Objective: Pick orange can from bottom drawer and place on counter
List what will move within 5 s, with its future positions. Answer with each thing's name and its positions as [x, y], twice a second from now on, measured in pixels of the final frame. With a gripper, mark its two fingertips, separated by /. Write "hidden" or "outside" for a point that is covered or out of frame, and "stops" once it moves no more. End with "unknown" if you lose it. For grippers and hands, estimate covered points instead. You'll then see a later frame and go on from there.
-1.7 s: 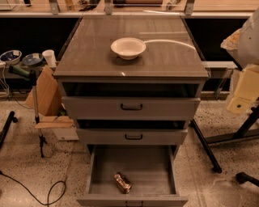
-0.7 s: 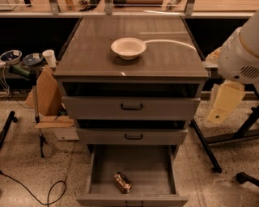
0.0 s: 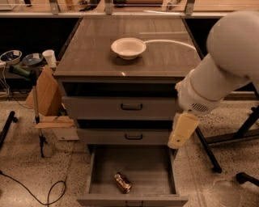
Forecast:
robot gripper: [174, 148]/[172, 138] [147, 158]/[148, 147] [131, 164]/[134, 154] [122, 170]/[128, 160] [118, 179]/[125, 168] [114, 185]/[123, 172] [111, 188]/[123, 174] [111, 188]/[123, 176] [112, 188]/[123, 176] stops

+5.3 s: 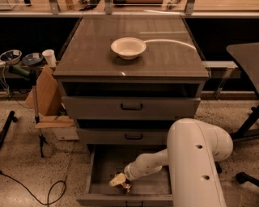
orange can: [123, 183] [123, 183] [123, 183] [123, 183] [123, 182] [123, 181] [122, 180] [132, 175] [142, 169] [152, 163] [160, 155]
robot gripper: [110, 185]/[123, 174] [109, 187]/[124, 176] [108, 190]/[124, 177] [109, 191]/[124, 179] [111, 190]/[124, 179] [115, 187]/[124, 178] [118, 184]/[124, 178] [128, 179]/[134, 172] [138, 173]/[144, 167] [147, 168]/[154, 160] [155, 161]/[162, 152]

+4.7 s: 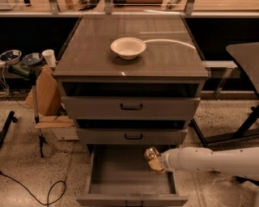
orange can: [155, 160] [162, 153] [171, 141] [178, 126] [180, 105] [171, 81] [161, 61] [157, 55] [154, 51] [154, 55] [155, 58]
robot gripper: [151, 165]/[157, 157] [158, 158]/[165, 150] [166, 148]/[174, 138] [172, 133]/[181, 122] [174, 112]/[183, 101] [164, 90]/[174, 78] [155, 70]/[164, 57] [151, 63]/[160, 51] [148, 59]/[156, 48] [147, 63]/[156, 51] [147, 67]/[156, 54]

